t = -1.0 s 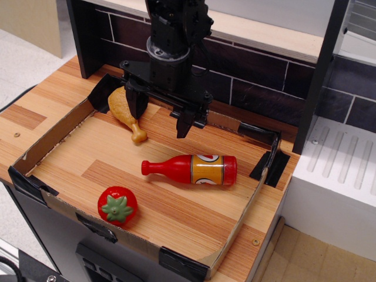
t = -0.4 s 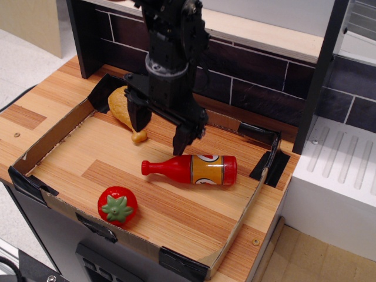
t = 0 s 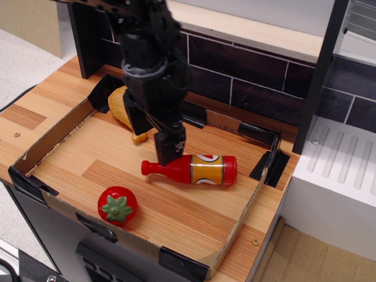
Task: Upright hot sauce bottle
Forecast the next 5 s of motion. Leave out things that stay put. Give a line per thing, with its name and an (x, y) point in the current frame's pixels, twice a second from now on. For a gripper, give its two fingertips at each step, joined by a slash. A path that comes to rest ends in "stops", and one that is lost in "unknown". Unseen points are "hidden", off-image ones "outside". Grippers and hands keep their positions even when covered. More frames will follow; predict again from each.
red hot sauce bottle: (191, 169) (191, 169) (191, 169) (188, 167) (172, 156) (155, 144) (139, 133) (104, 128) (68, 123) (54, 124) (56, 133)
black robot gripper: (138, 135)/(163, 164) (140, 143)/(159, 176) (141, 151)/(156, 187) (139, 155)/(149, 192) (123, 142)/(130, 175) (106, 129)/(110, 158) (90, 115)/(90, 141) (53, 106)/(53, 129) (16, 98)/(16, 118) (6, 92)/(8, 111) (17, 99)/(19, 117)

